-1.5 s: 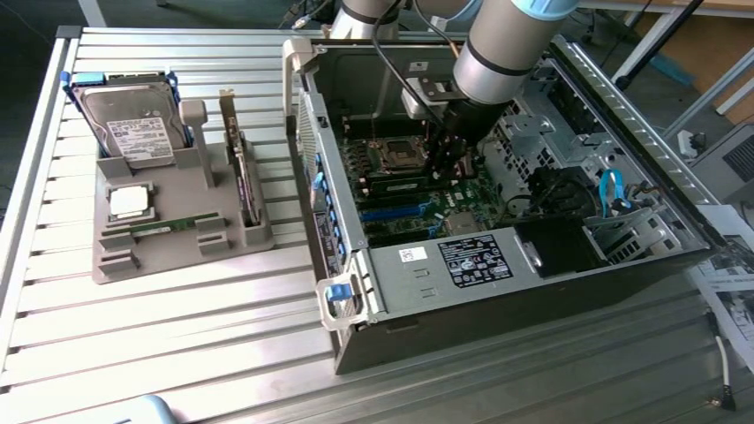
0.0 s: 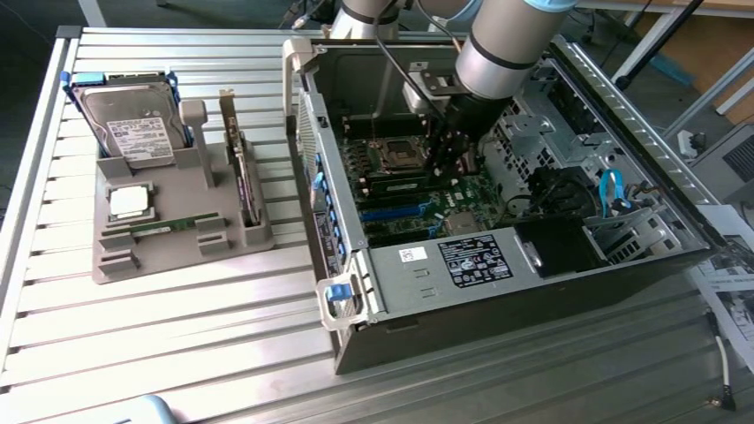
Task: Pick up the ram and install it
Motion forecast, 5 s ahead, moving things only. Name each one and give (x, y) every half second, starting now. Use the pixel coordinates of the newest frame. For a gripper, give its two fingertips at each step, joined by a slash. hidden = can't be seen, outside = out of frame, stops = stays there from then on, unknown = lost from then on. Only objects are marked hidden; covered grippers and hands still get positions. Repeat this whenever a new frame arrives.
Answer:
gripper: (426, 227)/(427, 236) (427, 223)/(428, 233) (429, 217)/(430, 226) (430, 211)/(432, 221) (432, 205)/(434, 214) (434, 199)/(435, 209) (435, 195)/(436, 204) (436, 192)/(437, 201) stops

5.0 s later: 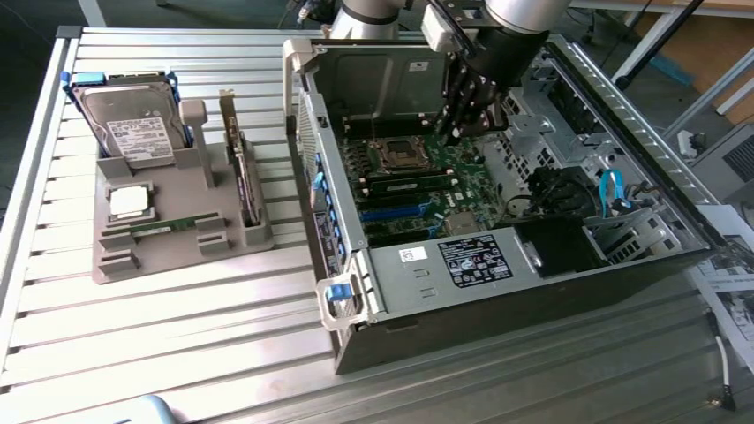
gripper: (436, 189)/(438, 199) (437, 191)/(438, 196) (437, 193)/(437, 194) (437, 194)/(437, 194) (441, 194)/(441, 194) (447, 194)/(447, 194) (455, 194)/(455, 194) (462, 194)/(462, 195) stops

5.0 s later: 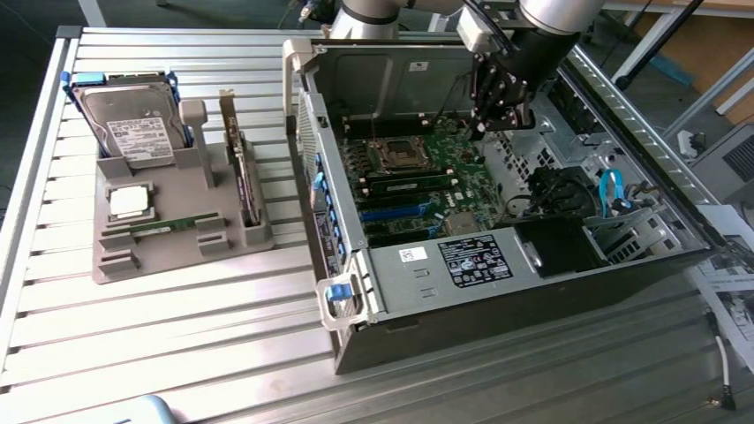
gripper: (467, 194)/(467, 195) (467, 196)/(467, 196) (466, 198)/(466, 199) (465, 201)/(465, 201) (464, 203)/(464, 204) (463, 206)/(463, 207) (462, 209)/(462, 210) (461, 213)/(461, 213) (460, 215)/(460, 216) (459, 218)/(459, 219) (457, 221)/(458, 222)

